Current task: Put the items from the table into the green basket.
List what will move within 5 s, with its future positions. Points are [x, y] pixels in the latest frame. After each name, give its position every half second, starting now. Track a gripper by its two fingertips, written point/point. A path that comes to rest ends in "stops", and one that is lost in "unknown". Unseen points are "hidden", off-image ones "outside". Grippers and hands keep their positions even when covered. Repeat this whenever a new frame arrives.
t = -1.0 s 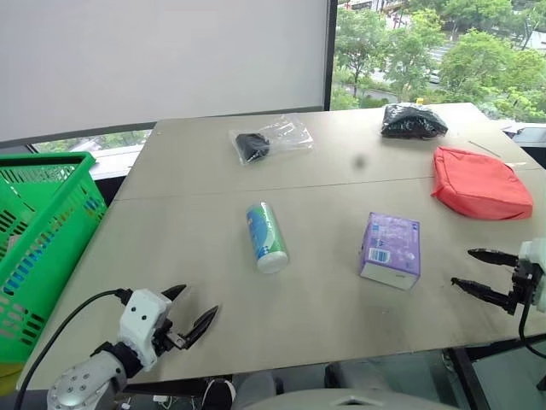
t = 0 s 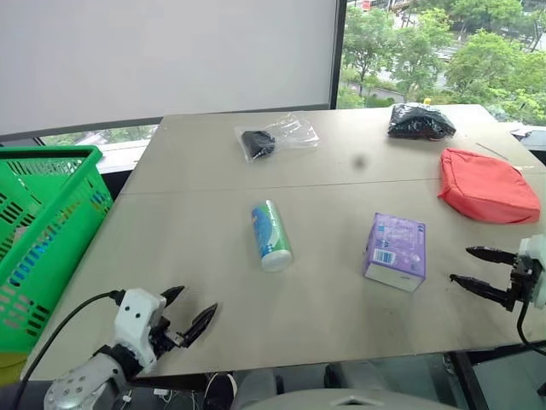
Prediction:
green and blue cylindrical can: [271, 236] [270, 238] [269, 240] [267, 241] hidden [6, 174] [28, 188] [50, 202] [52, 205] [48, 206] [47, 204]
purple tissue pack: [395, 251] [394, 251] [393, 252] [391, 250] [396, 253] [414, 259] [412, 258] [410, 257] [396, 250] [373, 240] [361, 233]
left gripper: [185, 286]/[218, 303] [209, 259]/[241, 270] [237, 242]/[267, 249] [253, 232]/[280, 234] [127, 181]/[151, 187] [19, 184]/[35, 189] [112, 197]/[133, 212] [205, 210]/[232, 235] [226, 214]/[254, 240] [226, 215]/[256, 238] [228, 213]/[259, 232]
right gripper: [466, 249]/[450, 276] [435, 229]/[421, 263] [396, 214]/[385, 255] [369, 204]/[358, 246] [337, 172]/[327, 213] [327, 158]/[316, 198] [375, 189]/[355, 219] [422, 219]/[393, 239] [425, 228]/[399, 239] [403, 223]/[386, 228] [379, 213]/[369, 214]

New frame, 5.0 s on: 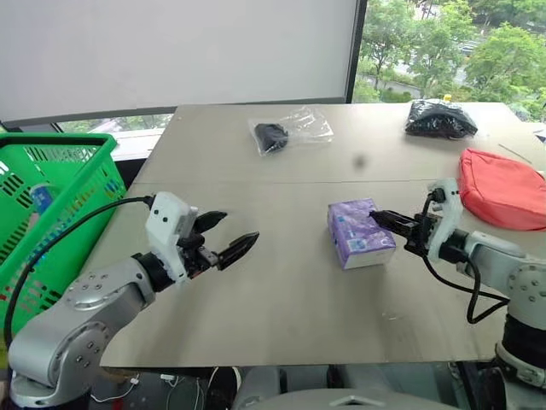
green and blue cylindrical can: [47, 204] [49, 201] [50, 198] [50, 198] [48, 201] [44, 202] [40, 204] [40, 204] [45, 200] [52, 194] [59, 188]
purple tissue pack: [361, 233] [362, 233] [363, 232] [360, 232] [359, 233] [342, 215] [320, 190] [305, 186] [218, 190] [109, 195] [1, 201]
left gripper: [228, 213]/[259, 232] [227, 211]/[258, 233] [226, 210]/[257, 234] [231, 211]/[260, 239] [250, 228]/[274, 267] [251, 219]/[275, 253] [264, 183]/[287, 185] [288, 177]/[305, 173] outside outside outside
right gripper: [379, 213]/[369, 214] [386, 211]/[369, 221] [394, 209]/[369, 228] [379, 231]/[355, 240] [375, 231]/[367, 231] [359, 217]/[351, 215] [342, 194]/[334, 193] [334, 188]/[323, 190] [326, 183]/[316, 196] [317, 179]/[308, 205] [309, 175]/[299, 214]

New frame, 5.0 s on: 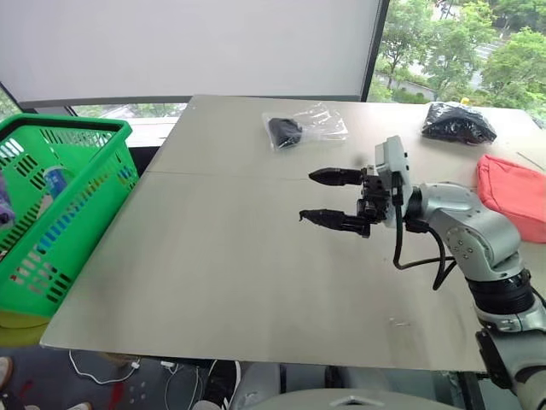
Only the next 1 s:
purple tissue pack: [1, 201] [8, 209] [15, 229]
right gripper: [309, 175]/[299, 214] [336, 184]/[322, 215] [373, 196]/[354, 219]

